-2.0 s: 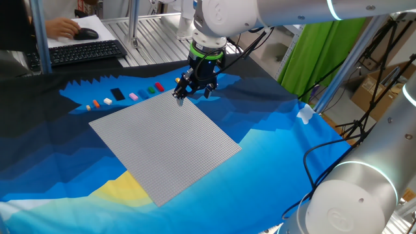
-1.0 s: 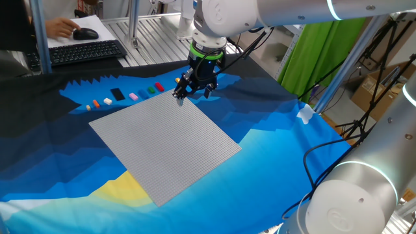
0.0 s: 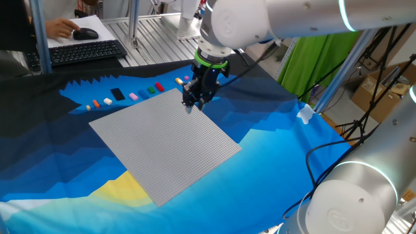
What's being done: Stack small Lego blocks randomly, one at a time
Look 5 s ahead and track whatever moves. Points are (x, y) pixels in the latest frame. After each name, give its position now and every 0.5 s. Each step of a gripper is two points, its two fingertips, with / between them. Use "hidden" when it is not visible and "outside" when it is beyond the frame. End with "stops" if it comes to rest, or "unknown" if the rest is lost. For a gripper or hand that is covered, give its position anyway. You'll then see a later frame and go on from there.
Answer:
gripper: (184, 111)/(203, 106) (189, 111)/(195, 109) (189, 107)/(189, 107) (182, 98)/(182, 98) (177, 90)/(177, 90) (171, 83)/(171, 83) (171, 84)/(171, 84) (168, 85)/(176, 83) (167, 85)/(176, 82) (164, 81)/(173, 78) (164, 78)/(172, 76)

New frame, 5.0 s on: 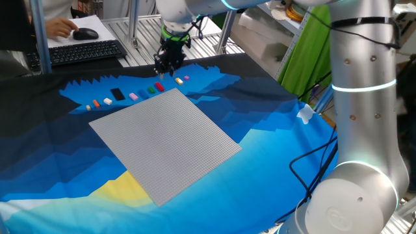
gripper: (161, 77)/(169, 75) (161, 79)/(170, 77) (162, 79)/(170, 77) (161, 79)/(170, 77) (158, 81)/(166, 78) (154, 82)/(162, 79) (156, 83)/(164, 81) (155, 85)/(163, 83) (156, 86)/(160, 84) (158, 85)/(160, 84) (163, 89)/(165, 88)

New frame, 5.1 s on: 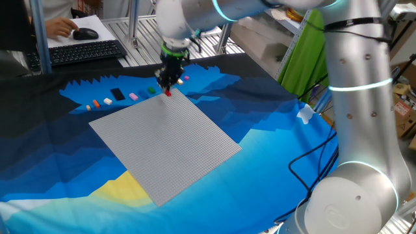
red Lego brick: (166, 92) (168, 97) (168, 101) stops
gripper: (163, 89)/(165, 88) (166, 98)/(168, 97) (166, 101)/(168, 100) (165, 102)/(167, 101) (165, 102)/(167, 101) (164, 102)/(167, 101) (165, 102)/(167, 101) (164, 102)/(168, 101) (165, 101)/(169, 99) (167, 99)/(167, 99) (166, 100)/(166, 100)

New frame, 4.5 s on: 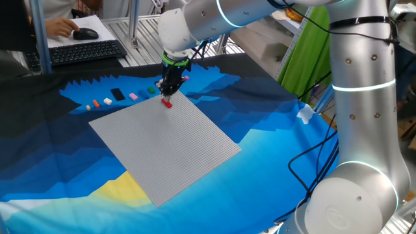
blue Lego brick: (143, 94) (143, 94) (143, 94) (143, 94) (143, 94) (143, 94) (143, 94) (143, 94) (145, 94) (151, 98) (156, 101)
gripper: (166, 100)/(168, 99) (166, 100)/(166, 100) (167, 99)/(167, 99) (162, 94)/(165, 93) (152, 90)/(160, 87) (147, 90)/(156, 87) (141, 91)/(150, 88) (141, 93)/(145, 92) (141, 93)/(145, 92) (146, 92)/(148, 91) (155, 100)/(158, 99)

